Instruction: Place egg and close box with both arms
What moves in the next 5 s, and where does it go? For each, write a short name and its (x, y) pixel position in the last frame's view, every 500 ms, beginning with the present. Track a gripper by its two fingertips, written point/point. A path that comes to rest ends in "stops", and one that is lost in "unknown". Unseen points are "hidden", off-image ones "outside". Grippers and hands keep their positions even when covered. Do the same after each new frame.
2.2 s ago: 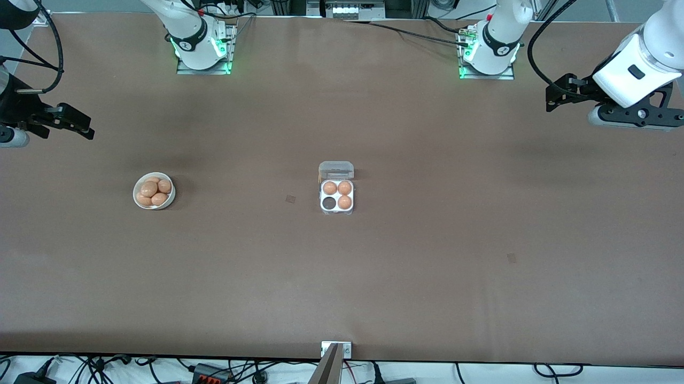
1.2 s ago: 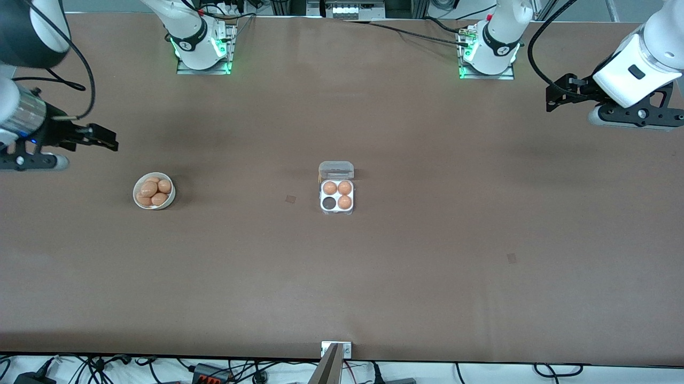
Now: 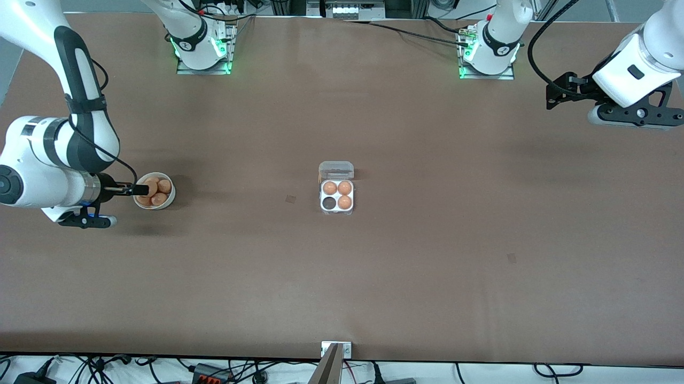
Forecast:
brown egg: (149, 189) (149, 189) (149, 189) (149, 189) (147, 189) (159, 199) (210, 215) (266, 217) (307, 206) (325, 202) (329, 202)
robot's right gripper: (115, 188)/(145, 190) (127, 187)/(155, 189) (133, 187)/(158, 189) (140, 187)/(154, 188) (140, 187)/(154, 188) (136, 197)/(151, 196) (202, 221)/(217, 216) (265, 223)/(280, 218) (299, 214)/(313, 209) (315, 205)/(329, 200) (320, 206)/(333, 202)

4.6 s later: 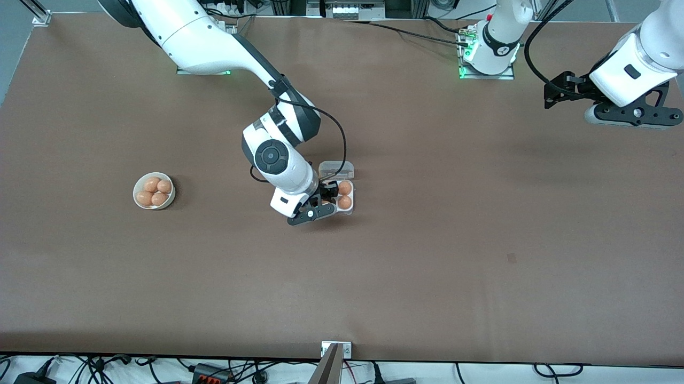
robot's left gripper: (547, 104)/(592, 108) (547, 104)/(592, 108) (547, 104)/(592, 108) (546, 104)/(591, 108) (535, 100)/(580, 105) (536, 118)/(564, 122) (532, 118)/(533, 118) (451, 131)/(452, 131) (372, 129)/(372, 129) (346, 148)/(346, 148) (337, 170)/(337, 170)
robot's right gripper: (315, 204)/(329, 200) (321, 205)/(334, 201) (321, 205)/(337, 200) (298, 204)/(328, 197) (214, 198)/(251, 198) (132, 199)/(171, 203) (75, 198)/(113, 205) (36, 186)/(78, 189) (50, 160)/(90, 162) (55, 153)/(94, 154) (52, 154)/(92, 155)

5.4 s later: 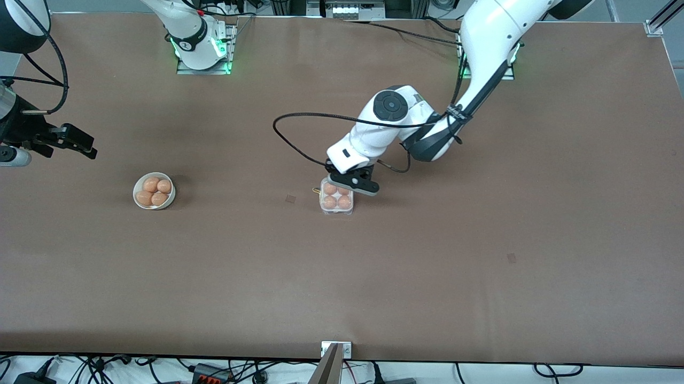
robot's left gripper: (338, 183)/(339, 183) (412, 176)/(414, 176) (474, 161)/(498, 167) (508, 155)/(549, 163) (560, 138)/(606, 139) (561, 133)/(604, 137) (556, 131)/(599, 133) stops

